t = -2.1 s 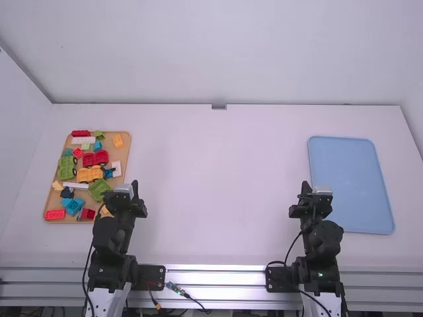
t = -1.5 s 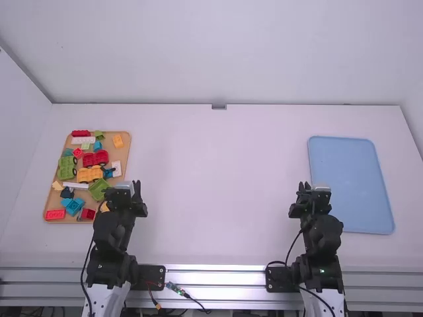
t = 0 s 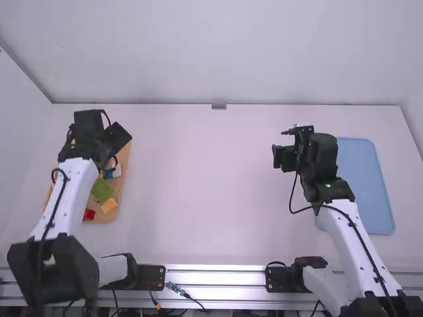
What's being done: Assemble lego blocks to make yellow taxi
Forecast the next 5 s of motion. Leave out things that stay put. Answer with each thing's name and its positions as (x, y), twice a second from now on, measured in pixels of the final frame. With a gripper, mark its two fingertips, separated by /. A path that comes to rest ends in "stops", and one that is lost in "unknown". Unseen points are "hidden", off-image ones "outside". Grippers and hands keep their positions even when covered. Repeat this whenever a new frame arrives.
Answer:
green bucket block: (100, 190) (100, 190) (100, 190) (100, 190) (101, 192) (102, 194) (104, 199) stops
robot's left gripper: (105, 151)/(124, 133) (92, 153)/(102, 129) (83, 171)/(87, 146) (91, 182)/(94, 158) (94, 185)/(97, 165) (91, 184)/(93, 167) (94, 191)/(97, 168) (87, 188)/(93, 164) (86, 187)/(92, 164) (86, 189)/(92, 168) (85, 187)/(90, 168)
robot's right gripper: (272, 146)/(298, 141) (264, 143)/(292, 136) stops

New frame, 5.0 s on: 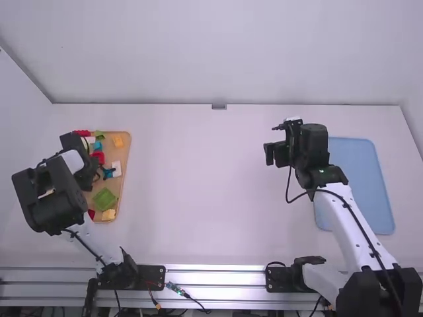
yellow wheeled car base: hidden hidden hidden hidden (200, 178) (211, 189) (218, 193) (216, 197) (217, 193) stops
robot's left gripper: (85, 187)/(90, 168) (85, 185)/(89, 172) (85, 186)/(89, 173) (121, 146)/(134, 138) (186, 171)/(195, 181) (204, 185)/(208, 199) (214, 185)/(215, 198) (211, 188)/(212, 203) (199, 172)/(208, 195) (121, 149)/(148, 149) (70, 176)/(89, 157)

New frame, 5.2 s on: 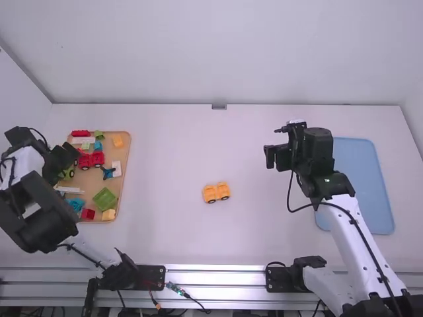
robot's left gripper: (61, 176)/(79, 155) (30, 184)/(56, 167) (35, 178)/(63, 165) (26, 180)/(55, 172) (37, 178)/(60, 176) (38, 181)/(59, 178) (40, 182)/(59, 179) (46, 185)/(63, 182) (53, 184)/(65, 181) (55, 185)/(66, 184) (54, 186)/(72, 184)
robot's right gripper: (264, 147)/(293, 141) (264, 146)/(293, 139) (264, 142)/(294, 133) (256, 142)/(284, 129) (255, 142)/(283, 128) stops

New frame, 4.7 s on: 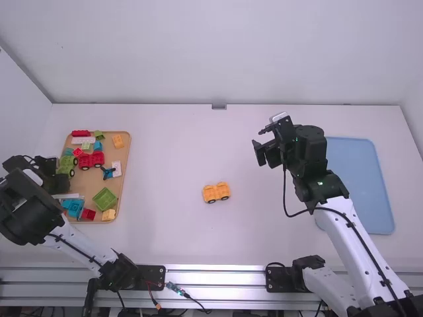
robot's left gripper: (53, 186)/(68, 184) (55, 187)/(73, 186) (50, 185)/(77, 186) (51, 183)/(76, 187) (48, 181)/(73, 187) (46, 181)/(68, 190) (43, 181)/(64, 191) (50, 181)/(70, 189) (54, 184)/(69, 190) (57, 187)/(66, 190) (62, 183)/(69, 186)

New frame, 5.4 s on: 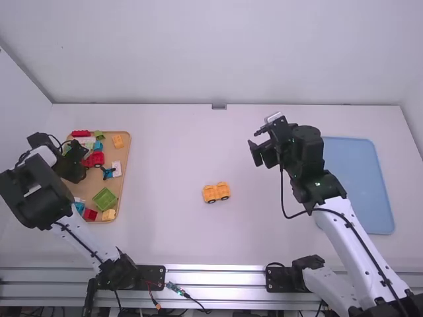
robot's left gripper: (74, 171)/(84, 176) (53, 184)/(72, 189) (40, 187)/(66, 190) (46, 190)/(59, 191) (58, 189)/(66, 190) (74, 180)/(75, 181) (72, 162)/(96, 168) (55, 175)/(79, 161) (45, 196)/(50, 172) (53, 196)/(50, 176) (53, 190)/(49, 170)

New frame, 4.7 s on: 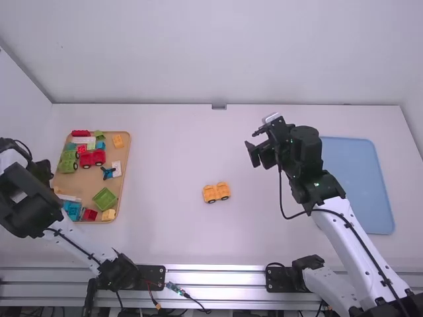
long white plate: (68, 197) (71, 196) (77, 198) stops
robot's left gripper: (51, 195)/(48, 176) (55, 187)/(51, 168) (66, 194)/(62, 176) (56, 191)/(49, 173) (58, 191)/(51, 178) (65, 196)/(60, 187) (64, 194)/(61, 190) (63, 197)/(58, 190) (63, 198)/(59, 191) (65, 196)/(61, 190) (65, 195)/(63, 191)

